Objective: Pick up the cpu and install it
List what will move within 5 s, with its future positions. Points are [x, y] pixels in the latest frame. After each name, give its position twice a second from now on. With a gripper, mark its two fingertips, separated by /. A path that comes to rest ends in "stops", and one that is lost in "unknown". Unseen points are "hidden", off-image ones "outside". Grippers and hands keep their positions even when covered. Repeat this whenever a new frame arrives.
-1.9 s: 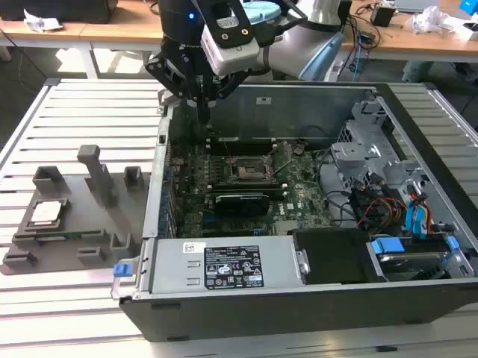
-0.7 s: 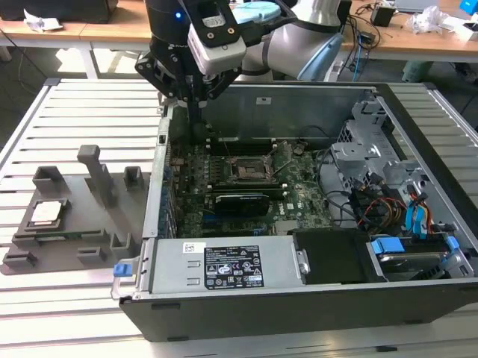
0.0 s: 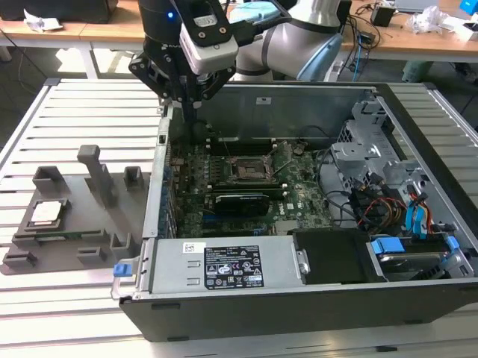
gripper: [190, 123]/[190, 123] [186, 123]/[185, 123] [181, 123]/[181, 123] [176, 123]/[176, 123] [170, 123]/[170, 123] [165, 124]/[165, 123] [161, 124]/[161, 124] [158, 124]/[157, 124] [154, 124]/[153, 124] [149, 124]/[149, 124] [146, 124]/[145, 124]

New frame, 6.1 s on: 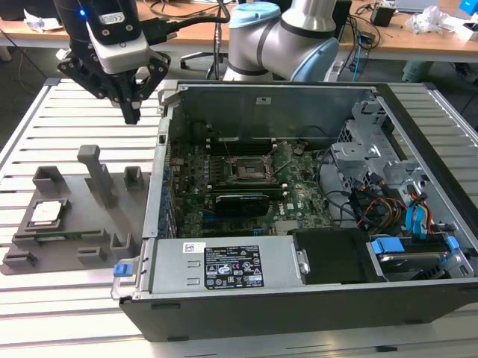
gripper: [134, 124]/[134, 124] [131, 124]/[130, 124] [127, 124]/[126, 124] [122, 124]/[122, 124] [119, 124]/[118, 124] [115, 124]/[114, 124] [110, 124]/[109, 124] [105, 124]/[105, 124] [101, 124]/[100, 124] [96, 124]/[95, 124] [88, 125]/[88, 125]

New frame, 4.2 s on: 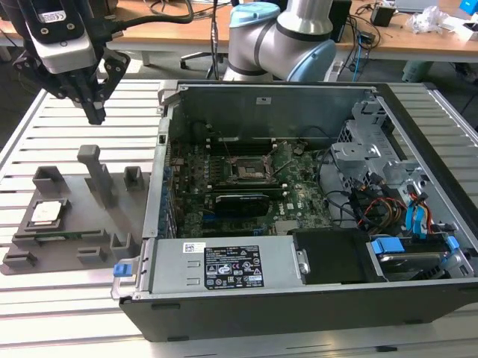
gripper: [99, 124]/[99, 124] [93, 125]/[93, 125] [84, 125]/[83, 125] [72, 125]/[71, 125] [63, 125]/[62, 125] [50, 125]/[50, 125] [44, 125]/[43, 125] [34, 125]/[34, 125] [26, 125]/[25, 125] [17, 126]/[17, 126] [8, 126]/[8, 126]

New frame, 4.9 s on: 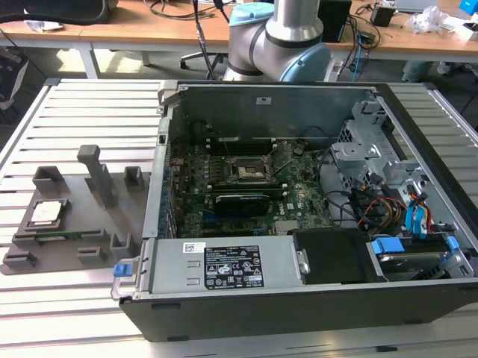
gripper: [10, 126]/[9, 126] [1, 126]/[1, 126] outside outside outside outside outside outside outside outside outside

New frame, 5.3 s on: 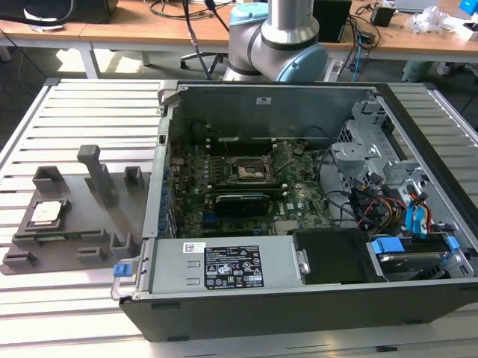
gripper: outside outside outside outside [2, 138]/outside [4, 141]/outside [5, 142]/outside [6, 144]/outside [8, 146]/outside [9, 147]/outside [10, 149]/outside

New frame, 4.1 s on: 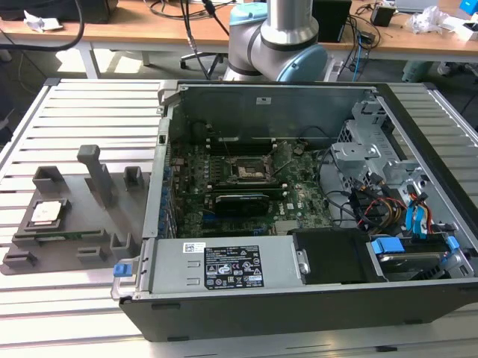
gripper: [8, 146]/outside [9, 148]/outside [11, 150]/outside [12, 152]/outside [15, 155]/outside [17, 158]/outside [18, 160]/outside [20, 162]/outside [21, 164]/outside [23, 166]/outside [24, 168]/outside

